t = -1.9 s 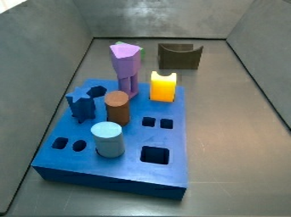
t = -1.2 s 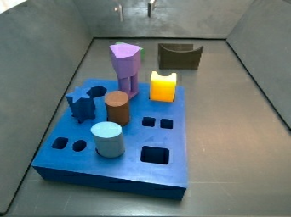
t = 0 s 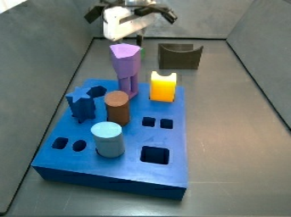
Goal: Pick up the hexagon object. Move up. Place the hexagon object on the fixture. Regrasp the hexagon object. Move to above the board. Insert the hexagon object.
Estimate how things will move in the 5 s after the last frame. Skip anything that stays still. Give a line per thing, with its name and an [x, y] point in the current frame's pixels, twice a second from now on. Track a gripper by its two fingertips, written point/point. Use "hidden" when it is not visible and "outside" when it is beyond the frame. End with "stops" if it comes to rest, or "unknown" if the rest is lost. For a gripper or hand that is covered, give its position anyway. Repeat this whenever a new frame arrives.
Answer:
green hexagonal peg: [130, 52] [130, 52] [134, 51] [133, 50] [133, 41] [132, 27] [132, 13] [133, 0] [144, 0] [152, 1] [161, 0]
gripper: [139, 47]/[124, 55] [137, 50]/[122, 58] [133, 52]/[127, 56] [132, 52]/[125, 55] [133, 45]/[126, 49] [133, 32]/[126, 36] [133, 17]/[125, 19] outside/[124, 2] [144, 2]/[133, 3] [158, 5]/[145, 6] [168, 8]/[155, 8]

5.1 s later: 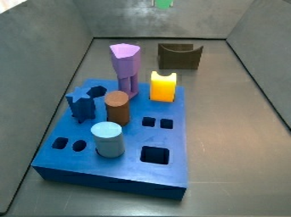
green hexagonal peg: [163, 0] [170, 0] [178, 0] [181, 8] [181, 24] [180, 34] [179, 44] [179, 48] stops
gripper: [171, 6]/[157, 6] [178, 3]/[164, 3] [186, 3]/[173, 2] [187, 18]/[174, 18] [185, 39]/[174, 39] [192, 52]/[167, 51] [196, 36]/[169, 35] [201, 17]/[172, 16] [207, 1]/outside stops

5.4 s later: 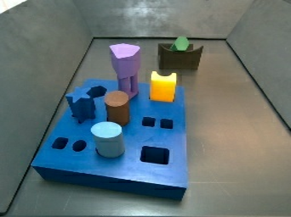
green hexagonal peg: [179, 48] [179, 48] [179, 48] [179, 48] [179, 48] [179, 48] [179, 48] [178, 36] [178, 10] [175, 0] hidden
gripper: outside outside outside [198, 8]/[168, 7] [194, 29]/[166, 29] [191, 46]/[165, 46] [192, 48]/[166, 49] [184, 40]/[172, 40] [182, 16]/[170, 16] outside outside

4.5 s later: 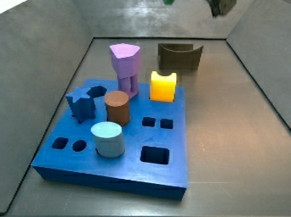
green hexagonal peg: [175, 0] hidden hidden hidden [136, 0] [118, 9] [99, 17] [80, 24] [88, 48] [91, 65] [93, 69]
gripper: outside outside outside outside outside outside outside [89, 17]/[73, 13] [96, 46]/[83, 40] [99, 64]/[87, 58] [99, 69]/[86, 63]

